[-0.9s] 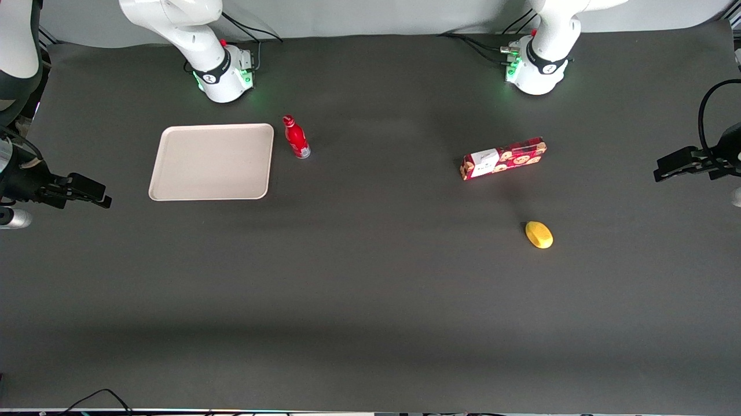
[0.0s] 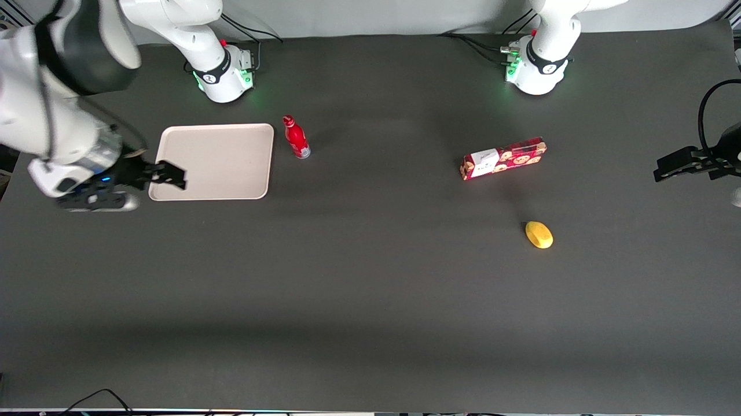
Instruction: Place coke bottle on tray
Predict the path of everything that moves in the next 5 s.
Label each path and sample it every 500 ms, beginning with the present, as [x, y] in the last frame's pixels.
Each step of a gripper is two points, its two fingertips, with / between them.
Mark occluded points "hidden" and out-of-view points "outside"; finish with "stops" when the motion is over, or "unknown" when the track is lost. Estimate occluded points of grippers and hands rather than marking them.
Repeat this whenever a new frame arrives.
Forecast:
red coke bottle: [296, 139] [296, 139] [296, 139] [296, 139] [296, 139] [298, 139] [295, 137] [257, 136] [182, 139] [149, 148] [148, 159]
gripper: [147, 186]/[185, 185] [236, 148]/[272, 147] [271, 136]/[304, 133] [280, 128]/[310, 125] [279, 126]/[310, 124] [284, 126]/[304, 124] [287, 125]/[298, 124] [249, 121]/[261, 119] [157, 127]/[170, 125] [117, 131]/[129, 129] [129, 151]/[141, 149]

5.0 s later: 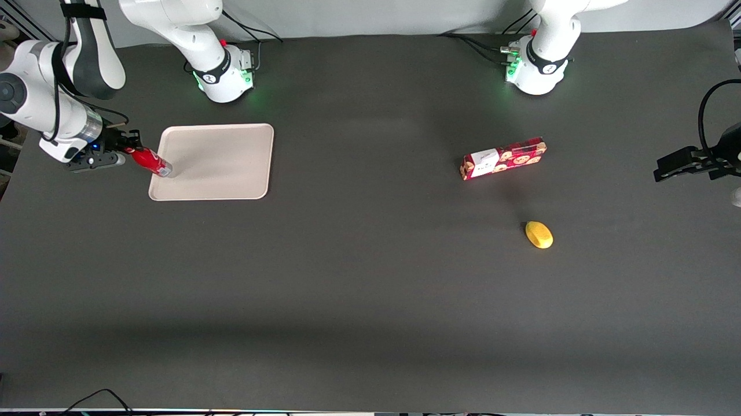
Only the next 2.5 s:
gripper: [129, 151]/[141, 149] [132, 156]/[143, 154] [124, 158]/[147, 154] [92, 168]/[127, 163] [54, 178]/[99, 177] [60, 189]/[104, 192]

